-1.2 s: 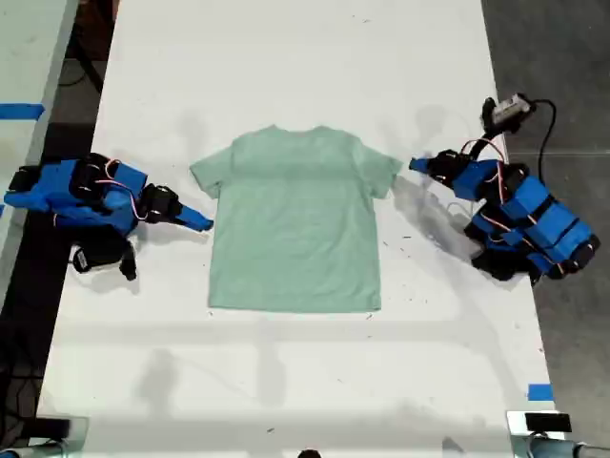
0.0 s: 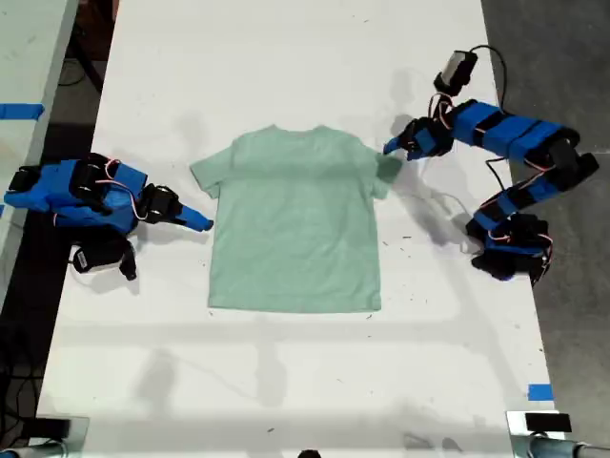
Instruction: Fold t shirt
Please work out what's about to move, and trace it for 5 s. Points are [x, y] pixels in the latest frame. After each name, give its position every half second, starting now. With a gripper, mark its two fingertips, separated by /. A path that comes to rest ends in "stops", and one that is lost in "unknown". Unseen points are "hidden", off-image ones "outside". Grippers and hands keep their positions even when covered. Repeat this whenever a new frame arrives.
robot's right gripper: [414, 148]/[399, 141] [407, 155]/[392, 150] [403, 152]/[401, 151] [346, 163]/[344, 163] [332, 168]/[325, 168] [387, 182]/[386, 181] [408, 243]/[406, 243] stops

